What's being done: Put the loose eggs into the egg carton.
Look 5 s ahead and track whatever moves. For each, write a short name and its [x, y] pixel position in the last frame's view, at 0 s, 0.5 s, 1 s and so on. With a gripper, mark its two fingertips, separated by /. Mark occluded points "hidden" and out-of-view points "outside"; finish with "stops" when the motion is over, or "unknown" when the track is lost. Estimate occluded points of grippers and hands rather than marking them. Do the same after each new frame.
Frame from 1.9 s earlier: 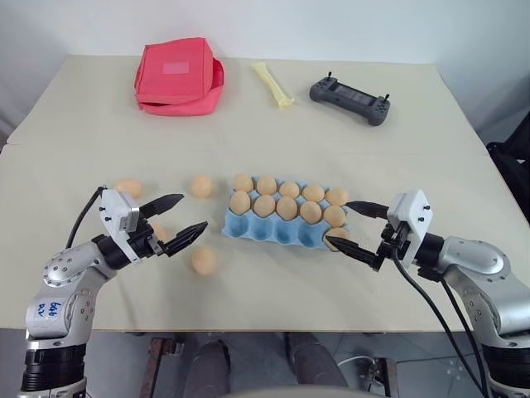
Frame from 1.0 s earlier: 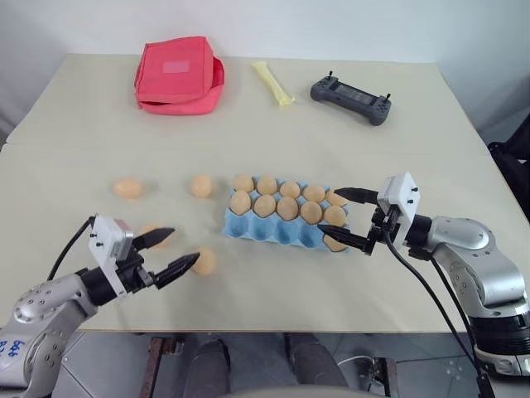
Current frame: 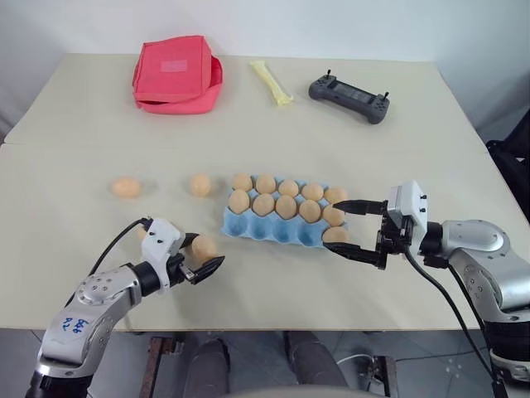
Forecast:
brown egg: [204, 249] [226, 232] [248, 215] [279, 201] [308, 217] [314, 230] [315, 232] stops
brown egg: [152, 235] hidden hidden hidden [160, 231] [160, 231] hidden [158, 230] [160, 230] [157, 232] [163, 213]
brown egg: [126, 187] [130, 185] [135, 184] stops
left gripper: [200, 235]/[224, 257] [224, 219]/[247, 241] [249, 203]/[269, 225] [282, 191]/[300, 213] [314, 203]/[328, 229] [325, 197]/[340, 227] [262, 200]/[281, 230] [177, 213]/[203, 234] [131, 215]/[163, 228] [152, 216]/[178, 229] [173, 200]/[191, 211]
right gripper: [332, 206]/[323, 245] [338, 215]/[327, 253] [344, 224]/[331, 262] [350, 232]/[335, 269] [359, 234]/[340, 268] [361, 235]/[341, 269] [359, 228]/[341, 262] [354, 221]/[340, 257] [351, 219]/[338, 256] [353, 222]/[340, 258] [356, 223]/[342, 259]

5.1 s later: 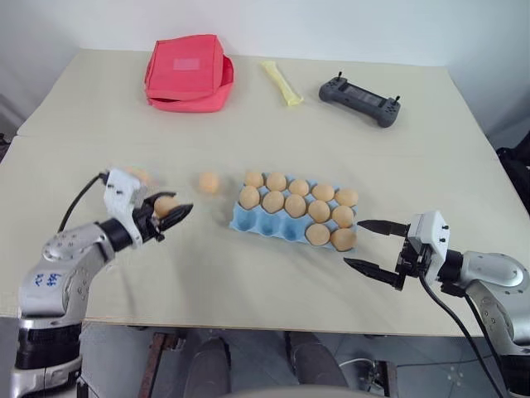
brown egg: [166, 206] [263, 203] [288, 206] [291, 227] stops
brown egg: [137, 180] [133, 184] [133, 184] [133, 184] [134, 184] [137, 182] [137, 183] [131, 184] [132, 181] [197, 175] [245, 197]
left gripper: [176, 194]/[193, 205] [279, 192]/[288, 211] [306, 197]/[313, 216] [294, 180]/[307, 211] [210, 172]/[234, 196] [113, 206]/[147, 218] [100, 179]/[137, 190] [121, 164]/[154, 172] [131, 169]/[153, 174] [206, 163]/[220, 174] [255, 176]/[267, 196]
right gripper: [357, 223]/[343, 259] [362, 228]/[346, 264] [369, 231]/[349, 265] [369, 230]/[348, 264] [365, 224]/[346, 259] [356, 221]/[340, 256] [359, 226]/[346, 261] [355, 227]/[341, 262] [353, 224]/[337, 258] [351, 220]/[335, 254] [350, 219]/[333, 253]

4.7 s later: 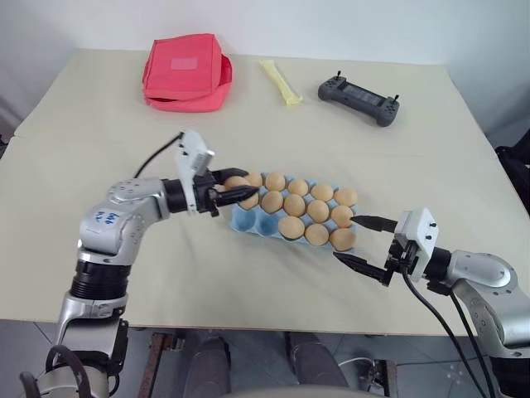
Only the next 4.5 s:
brown egg: [236, 186] [251, 205] [265, 224] stops
brown egg: hidden hidden [207, 183] hidden hidden [206, 184] [210, 176] [218, 181] [231, 200] [241, 216]
left gripper: [248, 173]/[259, 189] [260, 177]/[272, 200] [271, 182]/[285, 211] [238, 165]/[257, 190] [217, 163]/[238, 184] [196, 162]/[219, 178] [216, 163]/[232, 178] [229, 167]/[240, 184] [230, 163]/[245, 186] [217, 167]/[234, 196]
right gripper: [349, 219]/[333, 253] [351, 218]/[333, 253] [352, 218]/[333, 253] [357, 222]/[339, 256] [362, 221]/[345, 255] [367, 221]/[351, 254] [368, 218]/[352, 250] stops

